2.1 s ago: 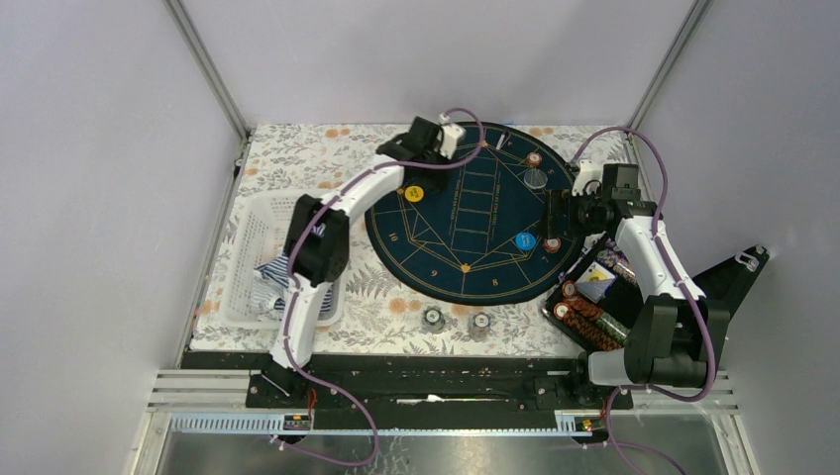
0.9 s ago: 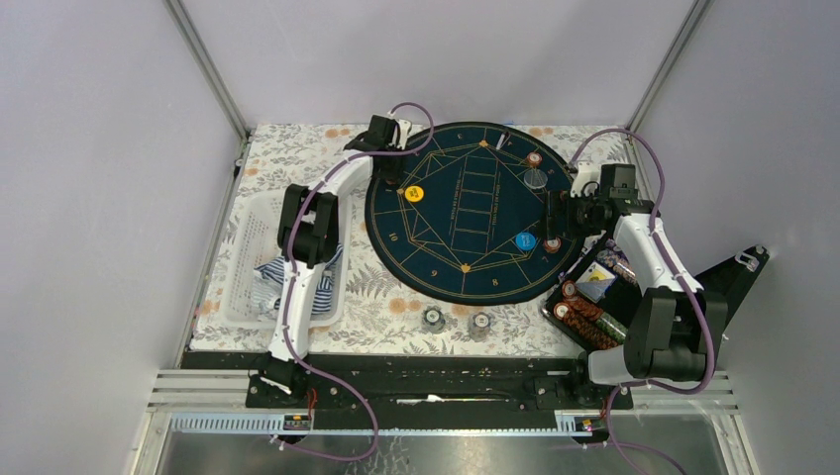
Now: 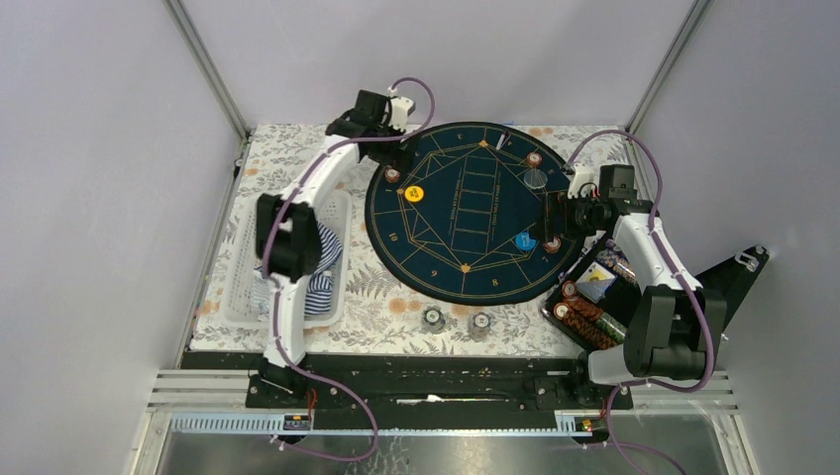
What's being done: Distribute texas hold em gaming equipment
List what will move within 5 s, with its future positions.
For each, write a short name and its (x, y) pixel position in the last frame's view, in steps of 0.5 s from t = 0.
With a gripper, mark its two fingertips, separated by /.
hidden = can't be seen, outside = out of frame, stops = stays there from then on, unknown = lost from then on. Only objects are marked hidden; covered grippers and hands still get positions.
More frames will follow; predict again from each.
green poker chip stack: (432, 316) (432, 316) (432, 316) hidden hidden hidden hidden hidden hidden hidden (461, 210)
green poker chip stack: (432, 320) (432, 320) (432, 320) hidden hidden hidden hidden hidden hidden hidden (462, 213)
green poker chip stack: (432, 324) (432, 324) (432, 324) hidden hidden hidden hidden hidden hidden hidden (463, 217)
robot's left gripper: (383, 154)/(412, 167) (404, 241)/(414, 275) (431, 288)/(421, 325) (441, 305)/(426, 336) (443, 317)/(432, 339) (440, 320)/(433, 334) (453, 263)/(449, 277) (466, 216)/(466, 230) (467, 213)/(468, 226) (468, 197)/(474, 226) (425, 163)/(443, 188)
robot's right gripper: (530, 235)/(558, 230) (529, 237)/(555, 233) (528, 239)/(554, 233) (527, 241)/(554, 235) (527, 241)/(553, 235) (527, 241)/(553, 236) (527, 241)/(553, 236) (527, 242)/(553, 237) (528, 244)/(554, 239) (528, 243)/(554, 238) (506, 222)/(532, 211)

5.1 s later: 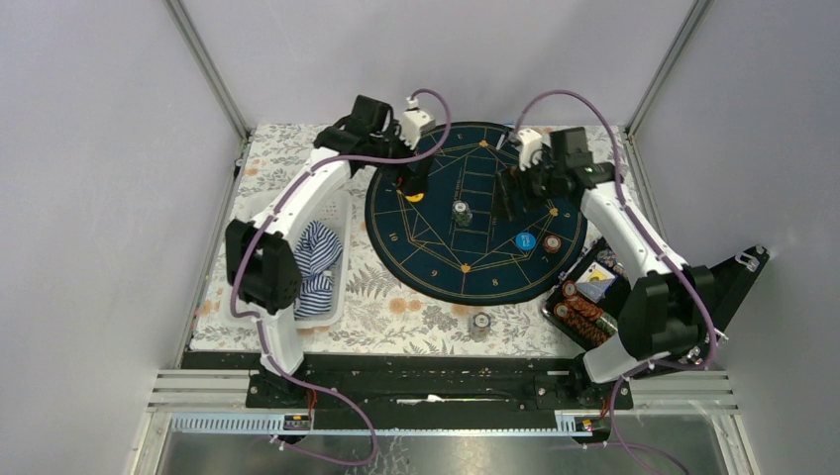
green poker chip stack: (461, 210) (461, 210) (461, 210) (461, 210) hidden hidden hidden hidden hidden hidden (553, 161)
robot's left gripper: (408, 167)/(429, 190) (369, 177)/(396, 191) (369, 177)/(396, 191) (369, 178)/(396, 191) stops
robot's right gripper: (491, 212)/(517, 198) (454, 215)/(479, 197) (449, 214)/(470, 198) (454, 215)/(465, 206) (464, 198)/(476, 191) (499, 171)/(512, 166) (551, 160)/(565, 158) (551, 161)/(565, 160) (547, 166)/(561, 164) (544, 163)/(559, 162) (540, 158)/(569, 155)

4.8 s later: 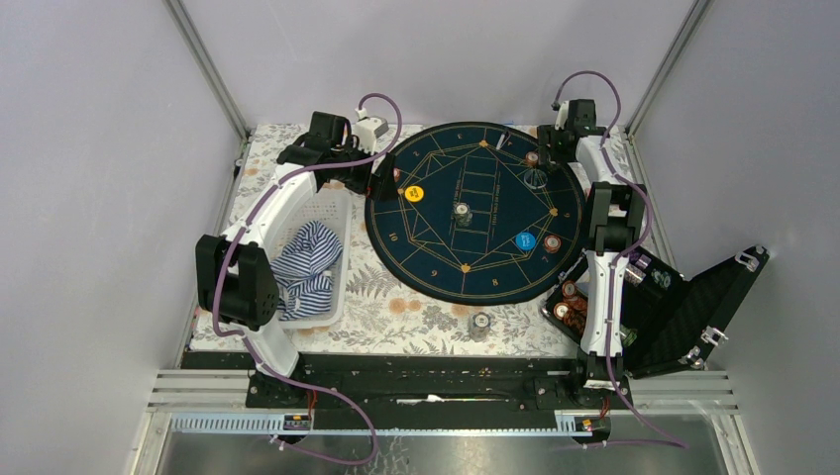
green poker chip stack: (462, 213) (462, 213) (462, 213) (462, 213) (462, 213) (462, 213) hidden hidden hidden (545, 255) (545, 255)
robot's left gripper: (372, 183)/(398, 195) (373, 183)/(399, 195) (372, 184)/(398, 194) (372, 184)/(398, 194) (371, 184)/(397, 194) (371, 183)/(397, 194) (370, 184)/(397, 194) (370, 183)/(397, 194) (371, 184)/(397, 194) (392, 187)/(416, 204) (453, 196)/(471, 221)
robot's right gripper: (539, 162)/(565, 159) (533, 142)/(564, 136) (451, 196)/(476, 180) (445, 211)/(468, 196) (453, 218)/(469, 207) (457, 217)/(469, 210) (498, 224)/(511, 217) (528, 262)/(542, 256) (538, 259)/(553, 255) (531, 245)/(563, 237) (539, 222)/(571, 219)

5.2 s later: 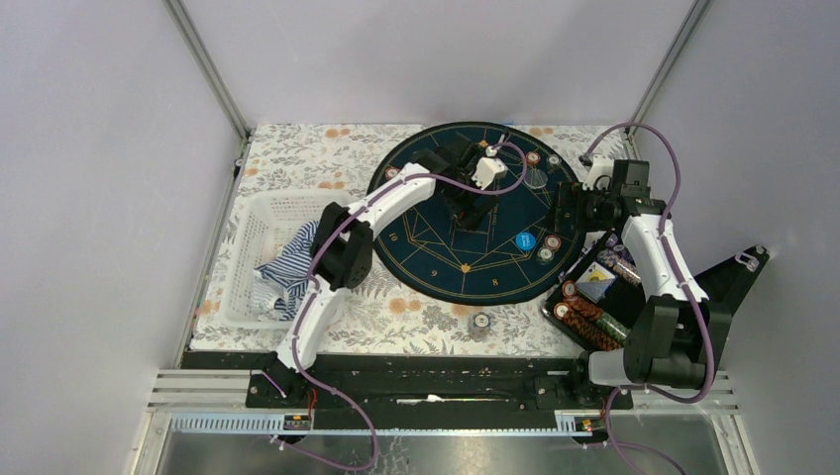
green poker chip stack: (463, 217) hidden hidden hidden hidden hidden hidden hidden (387, 186) stops
robot's left gripper: (458, 205)/(476, 228) (457, 213)/(470, 227) (450, 212)/(459, 221) (398, 177)/(410, 184) (384, 191)/(396, 197) (383, 186)/(395, 191) (378, 185)/(405, 197) (367, 162)/(398, 176) (351, 184)/(383, 197) stops
robot's right gripper: (543, 223)/(574, 222) (543, 223)/(574, 222) (543, 223)/(573, 222) (541, 223)/(571, 222) (540, 224)/(570, 223) (540, 226)/(569, 225) (530, 232)/(555, 228) (490, 279)/(506, 254) (483, 344)/(485, 308) (479, 344)/(479, 306) (482, 346)/(481, 313)

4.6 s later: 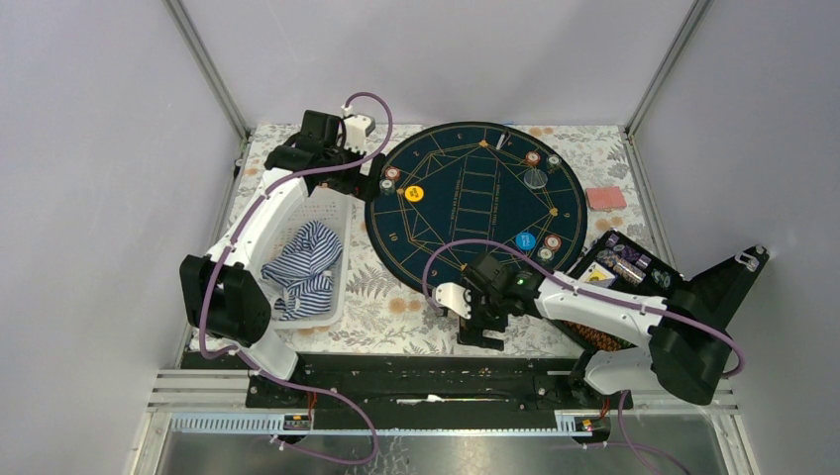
robot's right gripper: (481, 346)/(481, 309) (480, 344)/(479, 313) (478, 339)/(478, 323) (473, 330)/(473, 313) (475, 241)/(481, 229) (468, 225)/(476, 216) (464, 228)/(481, 210) (467, 215)/(480, 201) (470, 209)/(480, 199) (531, 173)/(544, 167) (558, 177)/(572, 174)

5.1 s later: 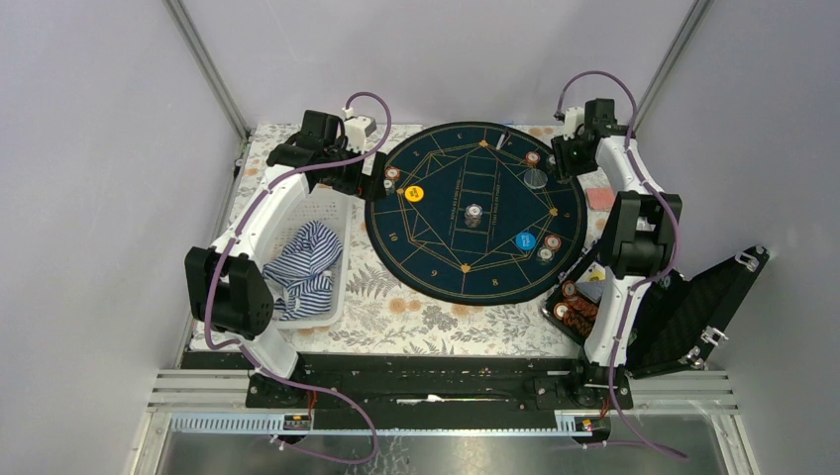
robot's right gripper: (558, 178)/(572, 174) (554, 184)/(568, 180) (552, 181)/(568, 177) (536, 174)/(566, 165) (467, 202)/(492, 185) (464, 220)/(487, 206) (464, 218)/(482, 208) (468, 215)/(479, 209) (477, 221)/(488, 213) (508, 280)/(517, 269) (518, 269)/(530, 260)

